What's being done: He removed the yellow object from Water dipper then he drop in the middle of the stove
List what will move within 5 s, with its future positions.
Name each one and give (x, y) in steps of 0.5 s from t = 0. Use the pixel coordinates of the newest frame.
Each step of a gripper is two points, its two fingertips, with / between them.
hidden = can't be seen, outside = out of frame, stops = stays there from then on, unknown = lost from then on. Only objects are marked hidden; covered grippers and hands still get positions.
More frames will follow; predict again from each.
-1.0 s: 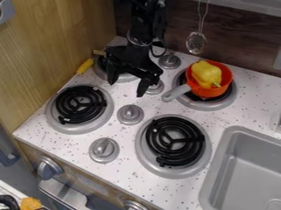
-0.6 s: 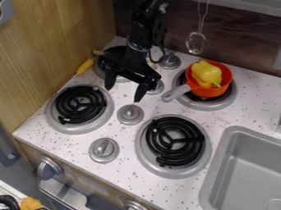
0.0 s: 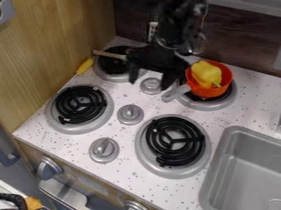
black robot gripper: (132, 83)/(163, 90) (169, 67)/(199, 73) (194, 68)/(225, 68) (193, 69)/(224, 68) (192, 70)/(222, 69) (193, 72)/(222, 70) (195, 74)/(224, 71) (196, 77)/(225, 74) (197, 80)/(226, 77) (195, 81)/(223, 79) (191, 83)/(217, 81)

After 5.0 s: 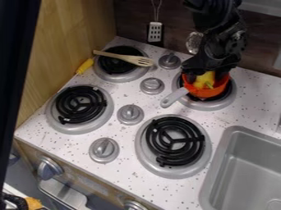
yellow bell pepper: (202, 76) (200, 68) (196, 60) (175, 70) (160, 86) (139, 110) (122, 127) stops
black robot gripper: (191, 83)/(217, 81) (189, 73)/(216, 71) (184, 62)/(212, 61) (164, 74)/(192, 77) (150, 93)/(179, 93) (128, 116)/(157, 117) (110, 133)/(140, 132) (109, 136)/(140, 134) (108, 136)/(139, 134) (111, 112)/(142, 112) (115, 93)/(147, 96)

